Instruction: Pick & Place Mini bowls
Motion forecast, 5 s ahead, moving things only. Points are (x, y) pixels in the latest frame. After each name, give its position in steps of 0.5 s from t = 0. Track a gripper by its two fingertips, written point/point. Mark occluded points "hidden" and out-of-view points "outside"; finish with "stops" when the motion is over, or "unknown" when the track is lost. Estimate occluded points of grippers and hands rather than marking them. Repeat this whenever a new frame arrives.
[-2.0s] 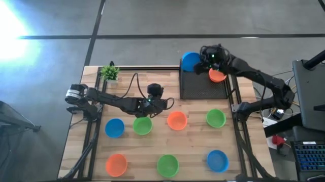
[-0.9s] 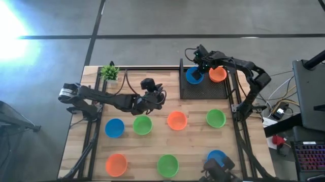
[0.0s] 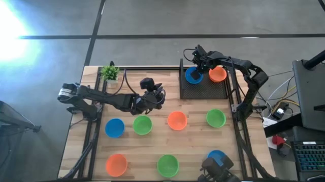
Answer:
robot's right gripper: (199, 71)/(199, 71) (199, 71)/(199, 71) (199, 71)/(199, 71) (199, 71)/(199, 71) (199, 71)/(199, 71) (199, 71)/(199, 71) (198, 71)/(200, 69) (204, 75)/(205, 74) (206, 93)/(207, 92) (209, 108)/(211, 107) (207, 116)/(209, 115)

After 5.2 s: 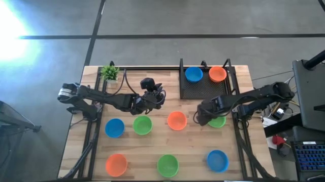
green mini bowl: (216, 118) (216, 118) (214, 115) (210, 107) (208, 96) (207, 88) stops
robot's right gripper: (207, 118)/(209, 117) (205, 121)/(208, 119) (205, 120)/(206, 120) (203, 112)/(203, 112) (202, 98)/(202, 98) (202, 94)/(202, 94) (201, 95)/(201, 95) (200, 95)/(201, 94) (199, 96)/(201, 95) (198, 94)/(199, 92) (188, 107)/(189, 106)

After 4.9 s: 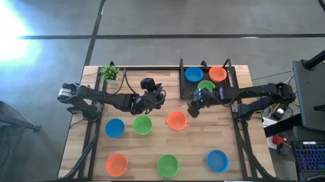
orange mini bowl: (177, 121) (177, 121) (177, 121) (178, 120) (183, 118) (197, 99) (204, 89) (210, 79) (216, 71) stops
robot's right gripper: (190, 105)/(191, 103) (185, 113)/(186, 112) (183, 114)/(184, 113) (182, 117)/(183, 116) (186, 112)/(186, 112) (202, 93)/(202, 93) (211, 74)/(211, 74) (219, 65)/(219, 65) stops

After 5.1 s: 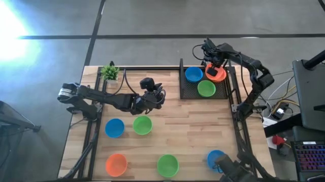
green mini bowl: (143, 125) (143, 125) (143, 125) (143, 125) (143, 125) (143, 125) (143, 125) (144, 124) (151, 114) (159, 103) (166, 94)
robot's left gripper: (160, 83)/(162, 86) (160, 83)/(161, 86) (160, 83)/(161, 86) (159, 83)/(160, 86) (152, 101)/(152, 104) (147, 111)/(147, 115) (144, 113)/(144, 117) (143, 116)/(143, 117) (151, 105)/(151, 105) (157, 90)/(157, 90) (161, 86)/(161, 86)
robot's right gripper: (217, 64)/(217, 64) (218, 64)/(218, 64) (218, 65)/(219, 62) (218, 63)/(218, 62) (215, 60)/(215, 60) (205, 75)/(205, 75) (201, 79)/(201, 79) (200, 79)/(200, 78) (197, 82)/(197, 82) (187, 91)/(187, 91) (183, 93)/(183, 93)

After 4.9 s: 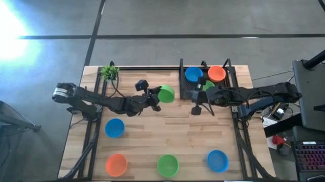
green mini bowl: (166, 94) (166, 92) (166, 90) (167, 88) (168, 89) (169, 89) (184, 80) (193, 80) (199, 83) (205, 85) (206, 87)
robot's right gripper: (184, 93)/(184, 93) (179, 99)/(180, 95) (173, 92)/(174, 89) (173, 86)/(174, 84) (175, 84)/(175, 84) (175, 83)/(175, 83) (189, 74)/(189, 74) (212, 74)/(212, 74) (215, 79)/(215, 79) (213, 79)/(213, 79) (210, 80)/(211, 80)

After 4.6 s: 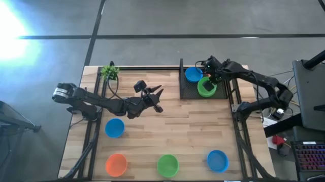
blue mini bowl: (115, 128) (115, 128) (115, 128) (115, 128) (115, 128) (115, 128) (115, 128) (115, 128) (115, 128) (117, 128) (121, 124)
robot's left gripper: (161, 85)/(163, 88) (161, 85)/(163, 88) (161, 85)/(163, 88) (161, 85)/(163, 88) (150, 86)/(152, 88) (151, 96)/(154, 98) (148, 109)/(149, 112) (127, 118)/(129, 120) (123, 125)/(125, 127) (127, 130)/(129, 131) (129, 129)/(129, 129)
robot's right gripper: (212, 80)/(212, 80) (210, 80)/(210, 79) (207, 78)/(209, 76) (208, 79)/(208, 79) (207, 78)/(207, 78) (201, 86)/(201, 86) (200, 87)/(200, 87) (198, 92)/(198, 91) (197, 91)/(197, 91) stops

